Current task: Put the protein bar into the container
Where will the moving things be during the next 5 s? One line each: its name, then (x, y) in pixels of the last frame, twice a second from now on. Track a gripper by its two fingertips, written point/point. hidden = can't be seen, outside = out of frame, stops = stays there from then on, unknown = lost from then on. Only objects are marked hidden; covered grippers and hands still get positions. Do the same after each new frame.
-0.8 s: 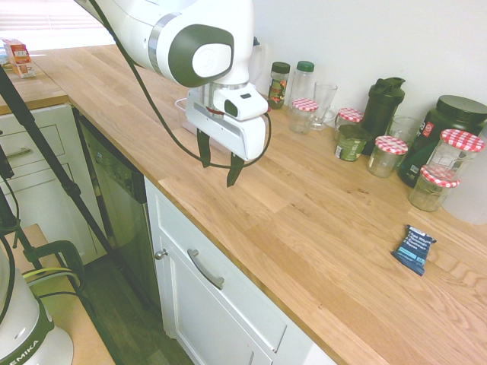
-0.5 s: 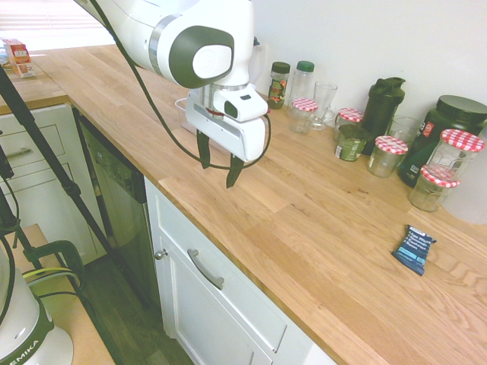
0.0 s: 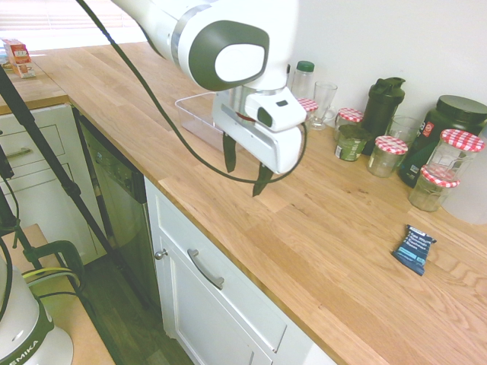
gripper: (254, 193)/(230, 171) (335, 203)/(304, 175) (401, 230)/(365, 202) (420, 253)/(384, 225) (427, 261)/(390, 233) (422, 259)/(386, 232) (423, 266)/(388, 239) (435, 268)/(398, 241) (433, 262)/(397, 236) (433, 262)/(398, 237) (429, 258)/(404, 240)

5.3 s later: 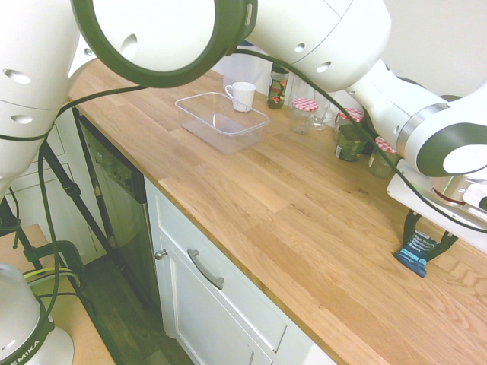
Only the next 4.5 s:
blue protein bar: (416, 253) (412, 223) (365, 181) (310, 150) (270, 135) (247, 124) (237, 113) (235, 107) (235, 112) (237, 116)
gripper: (425, 255)/(407, 243) (428, 226)/(410, 215) (372, 177)/(356, 169) (315, 149)/(301, 144) (276, 135)/(263, 132) (247, 122)/(236, 119) (245, 111)/(234, 108) (240, 105)/(230, 103) (242, 111)/(232, 110) (242, 113)/(233, 112)

